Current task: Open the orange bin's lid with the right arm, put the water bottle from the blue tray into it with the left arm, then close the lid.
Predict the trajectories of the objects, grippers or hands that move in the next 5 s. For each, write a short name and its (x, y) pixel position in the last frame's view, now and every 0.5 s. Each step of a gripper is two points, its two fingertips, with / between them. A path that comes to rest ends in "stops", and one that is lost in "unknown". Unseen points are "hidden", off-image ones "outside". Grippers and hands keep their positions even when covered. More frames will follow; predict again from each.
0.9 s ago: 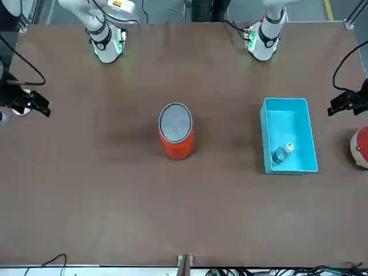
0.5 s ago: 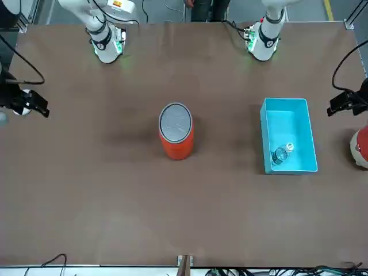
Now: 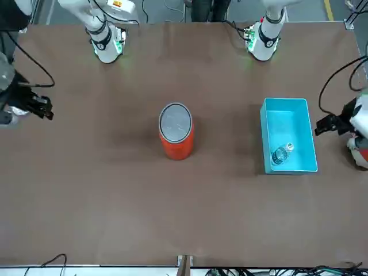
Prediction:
grey bin lid: (175, 122) (175, 122) (175, 122) (175, 122) (175, 122) (175, 122) (173, 122) (170, 119) stops
clear water bottle: (282, 154) (282, 154) (282, 154) (286, 153) (292, 149) (309, 137) (286, 123) (240, 113) (201, 111) (185, 116) hidden
left gripper: (51, 119)/(51, 108) (96, 113)/(102, 98) (142, 108)/(150, 94) (162, 117)/(170, 107) (178, 126)/(186, 119) (182, 130)/(187, 126) (178, 126)/(185, 121) (152, 120)/(161, 115) (145, 120)/(154, 114) stops
right gripper: (316, 135)/(317, 124) (293, 148)/(292, 140) (285, 150)/(283, 142) (289, 150)/(287, 141) (297, 147)/(294, 138) (317, 134)/(314, 126) (293, 120)/(291, 112) (248, 109)/(244, 102) (206, 105)/(201, 99) (189, 110)/(184, 105) (184, 115)/(178, 109)

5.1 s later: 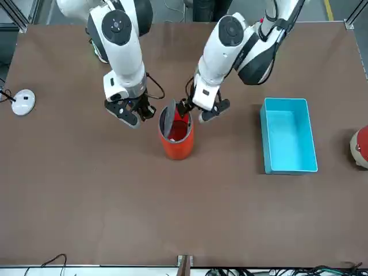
grey bin lid: (170, 118) (170, 119) (170, 119) (172, 121) (175, 122) stops
left gripper: (144, 120)/(154, 114) (150, 118)/(159, 112) (166, 111)/(173, 105) (175, 115)/(182, 110) (181, 120)/(188, 116) (183, 122)/(189, 118) (183, 122)/(189, 118) (176, 122)/(182, 118) (139, 117)/(147, 110) (92, 112)/(98, 101) (60, 110)/(61, 97)
right gripper: (183, 116)/(178, 109) (235, 141)/(231, 132) (288, 138)/(286, 130) (317, 124)/(316, 114) (316, 119)/(316, 106) (320, 120)/(320, 107) (324, 120)/(324, 107) stops

